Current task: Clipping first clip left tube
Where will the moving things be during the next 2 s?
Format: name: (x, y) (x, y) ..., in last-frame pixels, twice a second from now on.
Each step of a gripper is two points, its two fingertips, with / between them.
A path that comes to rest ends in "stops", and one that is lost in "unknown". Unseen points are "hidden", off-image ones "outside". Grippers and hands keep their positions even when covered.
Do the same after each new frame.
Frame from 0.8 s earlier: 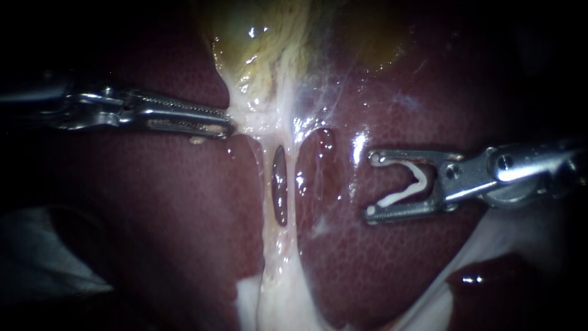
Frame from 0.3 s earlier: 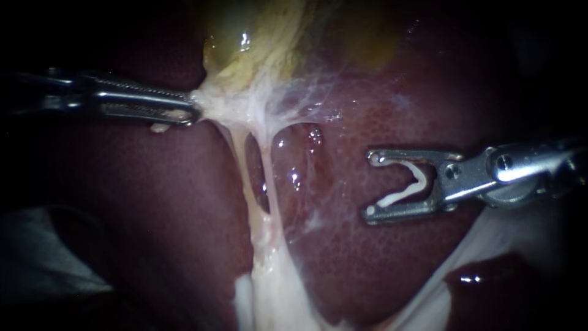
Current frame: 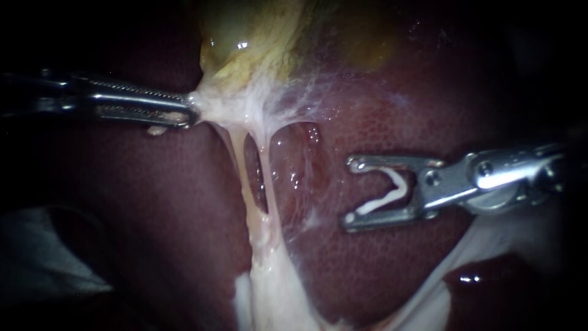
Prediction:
white surgical clip: (384, 189) (309, 218) (290, 215) (266, 223) (253, 242)
right gripper: (350, 163)/(345, 222) (277, 192)/(269, 249) (261, 192)/(256, 245) (234, 202)/(236, 255) (217, 229)/(224, 272)

